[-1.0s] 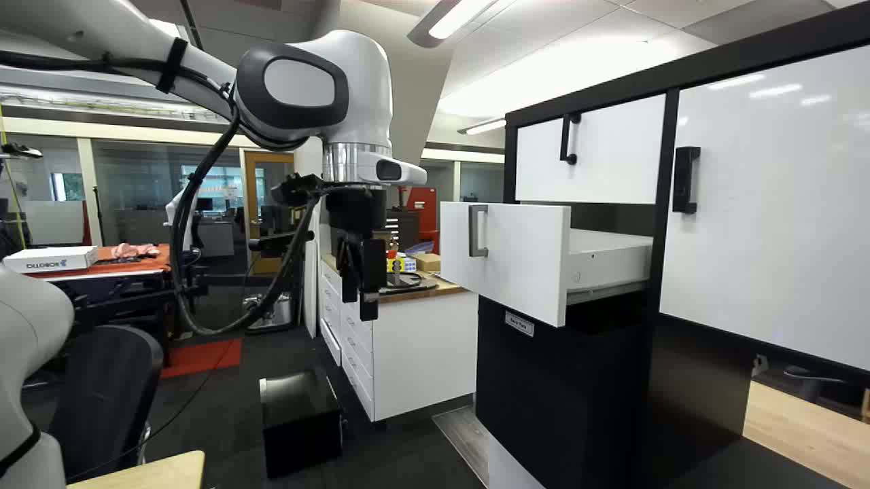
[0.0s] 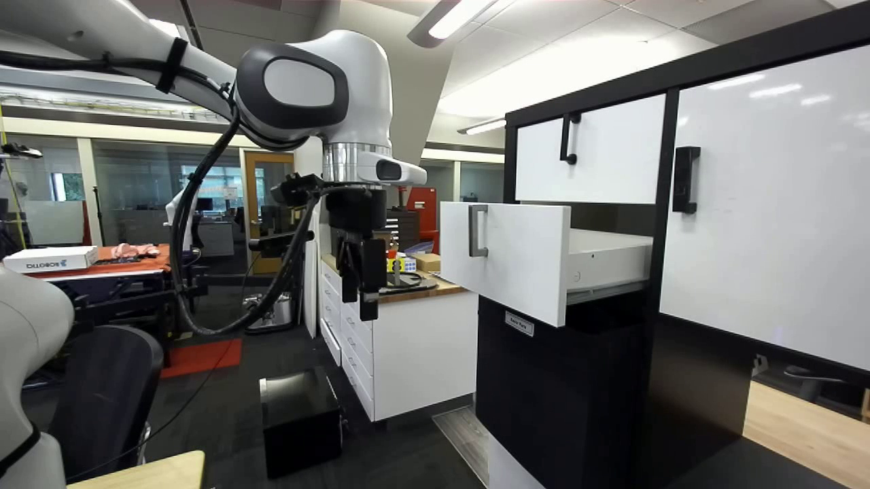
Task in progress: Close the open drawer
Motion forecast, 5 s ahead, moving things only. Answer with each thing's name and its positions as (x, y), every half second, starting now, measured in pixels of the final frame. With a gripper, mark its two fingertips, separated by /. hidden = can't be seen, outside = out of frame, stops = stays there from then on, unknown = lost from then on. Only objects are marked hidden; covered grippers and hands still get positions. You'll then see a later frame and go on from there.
white drawer with grey handle: (544, 258) (544, 258) (544, 258) (544, 258) (544, 258) (544, 258) (544, 258) (544, 258) (544, 258) (546, 258) (566, 255)
gripper: (370, 318)/(352, 302) (370, 318)/(352, 302) (389, 306)/(369, 292) (425, 281)/(408, 268) (458, 257)/(440, 246) (476, 241)/(454, 234) (486, 238)/(463, 234) (487, 241)/(476, 239) (480, 240)/(476, 240) (482, 240)/(477, 239) (504, 238)/(499, 237)

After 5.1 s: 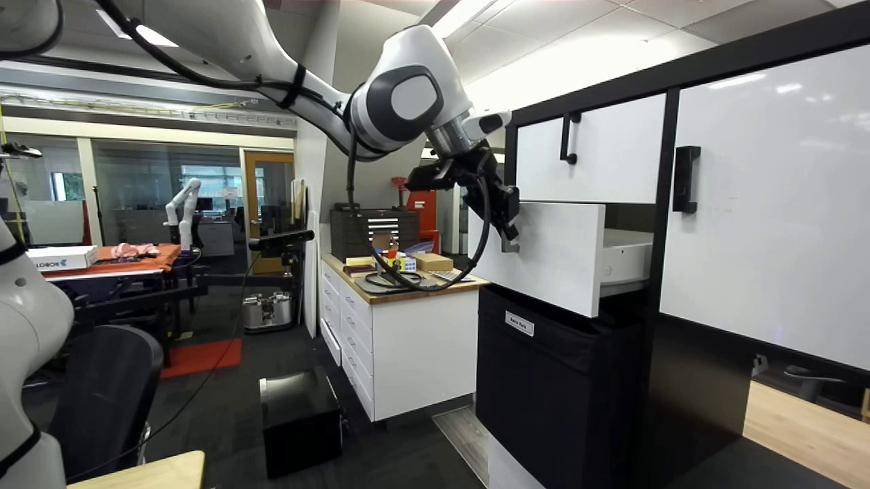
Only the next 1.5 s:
white drawer with grey handle: (572, 254) (596, 251) (611, 249) (612, 249)
gripper: (514, 237)/(509, 237) (548, 235)/(543, 235) (566, 236)/(561, 235) (557, 246)/(540, 244)

